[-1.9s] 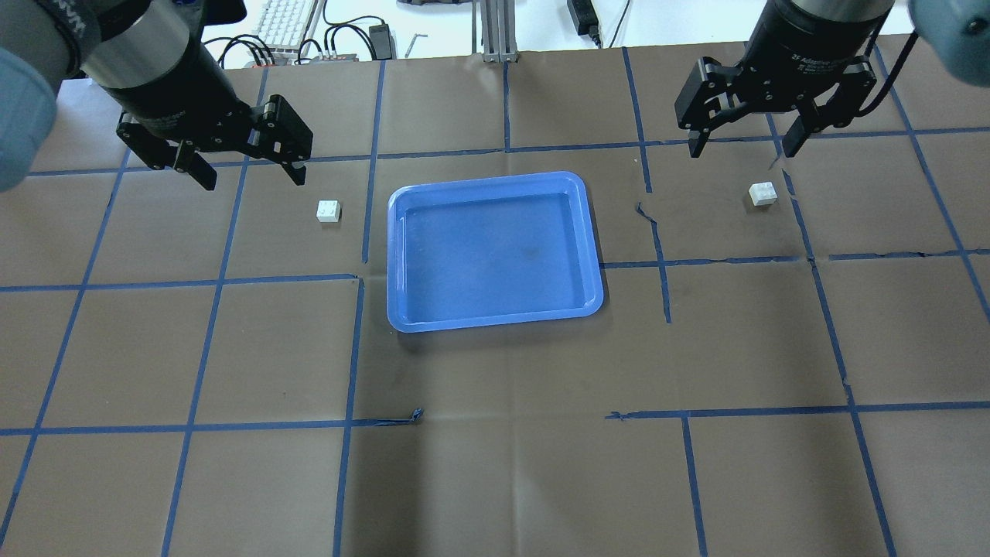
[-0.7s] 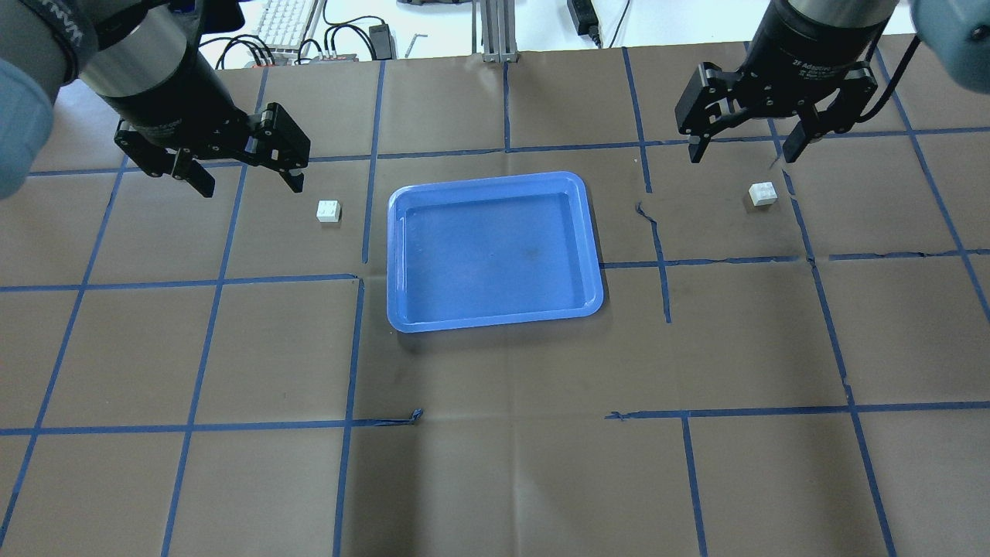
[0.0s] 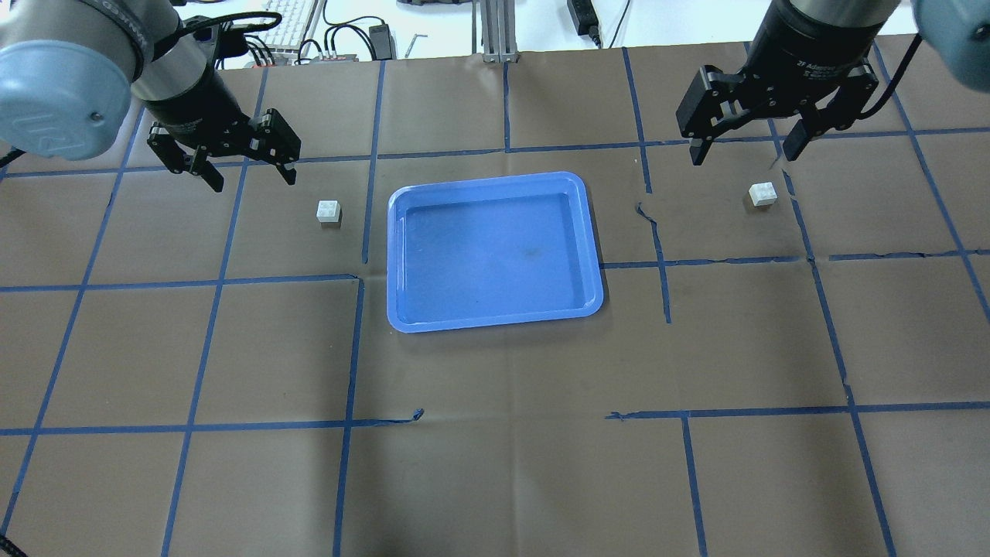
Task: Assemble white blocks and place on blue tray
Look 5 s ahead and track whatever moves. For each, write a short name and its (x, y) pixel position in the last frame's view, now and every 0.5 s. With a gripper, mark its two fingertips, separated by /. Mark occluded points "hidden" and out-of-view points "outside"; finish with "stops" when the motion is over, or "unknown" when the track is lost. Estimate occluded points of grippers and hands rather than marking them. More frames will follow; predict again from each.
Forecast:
white block: (328, 212) (328, 212) (328, 212) (328, 212) (329, 209) (336, 196) (419, 203) (458, 237) (486, 266) stops
robot's left gripper: (224, 186)/(290, 179) (252, 181)/(308, 179) (285, 199)/(334, 198) (299, 212)/(344, 213) (310, 212)/(336, 213) (328, 196)/(345, 202) (412, 198)/(422, 213) (478, 238)/(480, 256) (483, 262)/(483, 280) stops
robot's right gripper: (698, 159)/(784, 155) (709, 170)/(778, 141) (757, 164)/(783, 111) (844, 151)/(828, 95) (848, 139)/(826, 89) (811, 166)/(794, 119) (785, 192)/(768, 147) (773, 212)/(756, 168) (767, 210)/(755, 179) (765, 202)/(758, 183) (770, 194)/(763, 177)

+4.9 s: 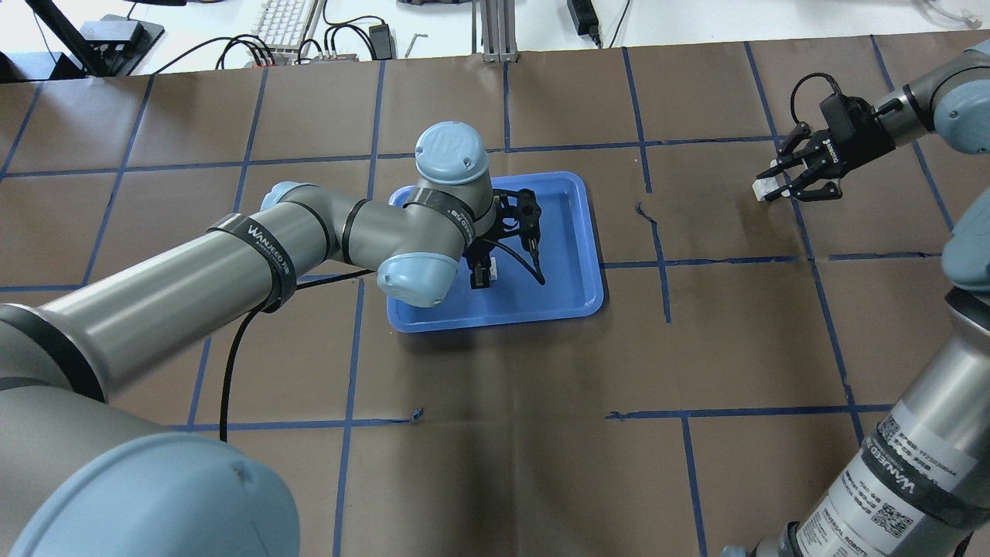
white block: (766, 189) (778, 169) (763, 181) (717, 200) (638, 210) (552, 223) (521, 239) (515, 248) (515, 250) (512, 255) (509, 260)
robot's left gripper: (482, 261)/(484, 279) (482, 256)/(485, 284) (456, 228)/(463, 277) (393, 220)/(401, 275) (335, 220)/(354, 277) (272, 220)/(325, 265) (229, 207)/(314, 213) (215, 192)/(301, 187) (223, 199)/(306, 195) stops
robot's right gripper: (768, 196)/(762, 179) (779, 179)/(773, 161) (768, 191)/(763, 172) (718, 209)/(713, 190) (637, 220)/(635, 201) (544, 232)/(546, 213) (512, 254)/(513, 235) (510, 258)/(512, 240) (510, 261)/(512, 243) (507, 265)/(509, 246) (504, 268)/(506, 249)

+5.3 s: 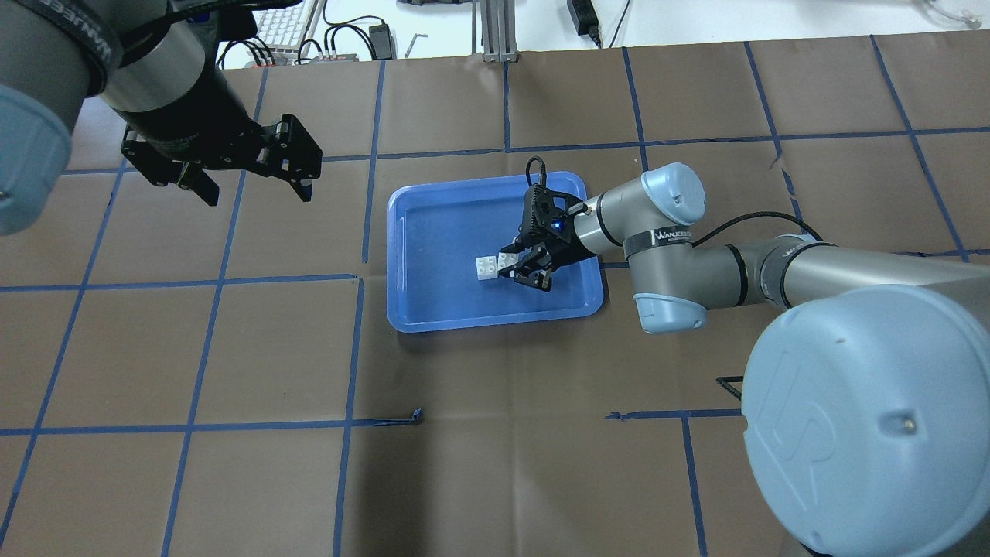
robot's right gripper: (504, 272)/(506, 254) (500, 279)/(501, 260) (498, 280)/(500, 261) (498, 279)/(500, 261) (498, 279)/(500, 261) (498, 278)/(499, 260) (498, 280)/(500, 259) (498, 281)/(501, 252) (502, 254)/(514, 207) (543, 221)/(561, 176) (638, 180)/(673, 143)

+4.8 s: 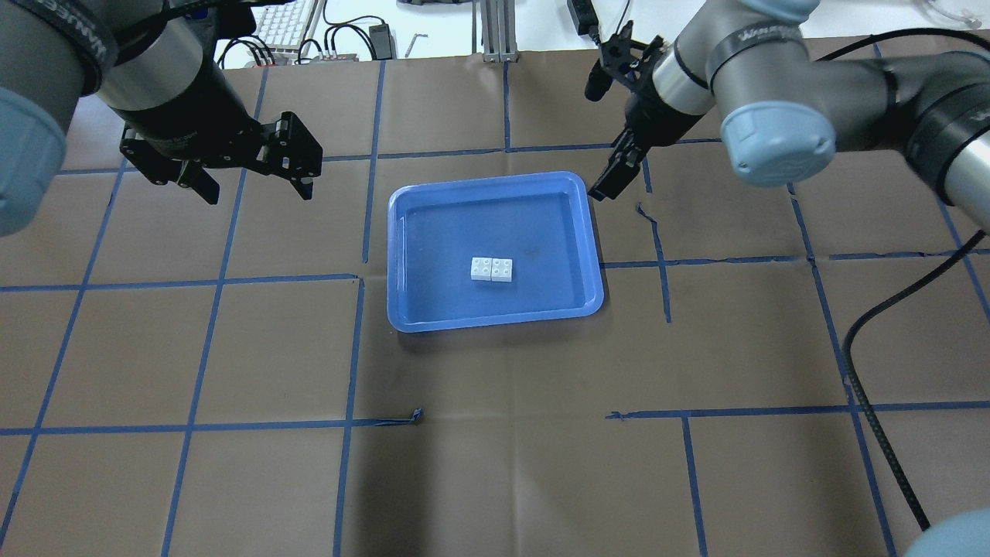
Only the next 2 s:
robot's right gripper: (592, 196)/(615, 153) (668, 167)/(722, 141) (684, 152)/(762, 152) (699, 160)/(785, 164) (699, 160)/(787, 164)

